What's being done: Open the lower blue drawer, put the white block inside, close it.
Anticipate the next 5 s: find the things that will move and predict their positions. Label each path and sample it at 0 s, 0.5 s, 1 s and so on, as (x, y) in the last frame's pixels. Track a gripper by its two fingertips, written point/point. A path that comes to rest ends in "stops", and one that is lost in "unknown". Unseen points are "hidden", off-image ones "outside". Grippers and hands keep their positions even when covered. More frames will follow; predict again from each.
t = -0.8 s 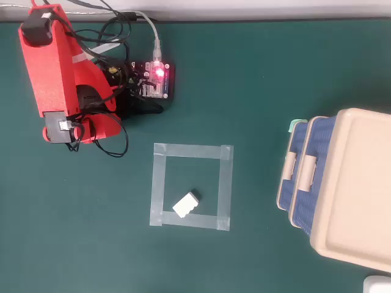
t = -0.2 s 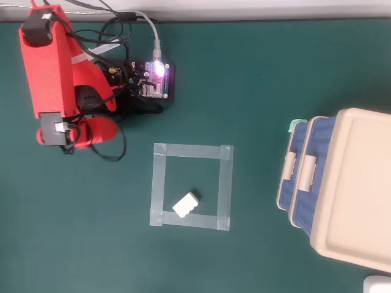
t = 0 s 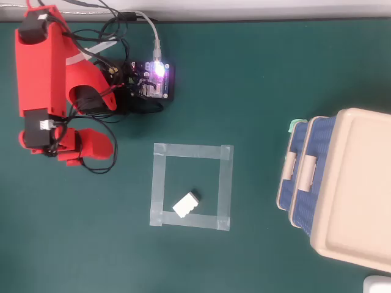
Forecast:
white block: (186, 204) (186, 204) (186, 204) (186, 204) (186, 204) (186, 204) (186, 204) (186, 204) (186, 204) (180, 200) (172, 193)
blue drawer with beige handle: (334, 175) (334, 175) (334, 175) (334, 175) (324, 173) (294, 167) (266, 161) stops
gripper: (93, 155)/(111, 151) (186, 145)/(200, 145) (245, 154)/(253, 151) (289, 161)/(297, 159) (292, 159)/(294, 159) (226, 154)/(227, 155) (193, 150)/(201, 152) (165, 182)/(179, 194) (178, 196)/(190, 207) (183, 198)/(195, 209) (173, 190)/(180, 195)

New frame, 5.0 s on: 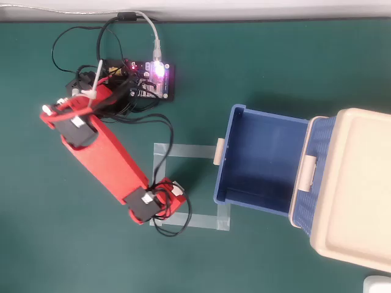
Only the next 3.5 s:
white block: (172, 193) (232, 170) (257, 162) (262, 160) hidden hidden hidden hidden
blue drawer with beige handle: (266, 161) (266, 161) (266, 161) (266, 161) (320, 172) (334, 175) stops
gripper: (173, 190)/(180, 195) (222, 176)/(230, 180) (238, 156)/(255, 163) (177, 142)/(196, 146) (271, 163)/(290, 166) (199, 171)/(218, 179) (96, 129)/(114, 130) (99, 126)/(116, 124)

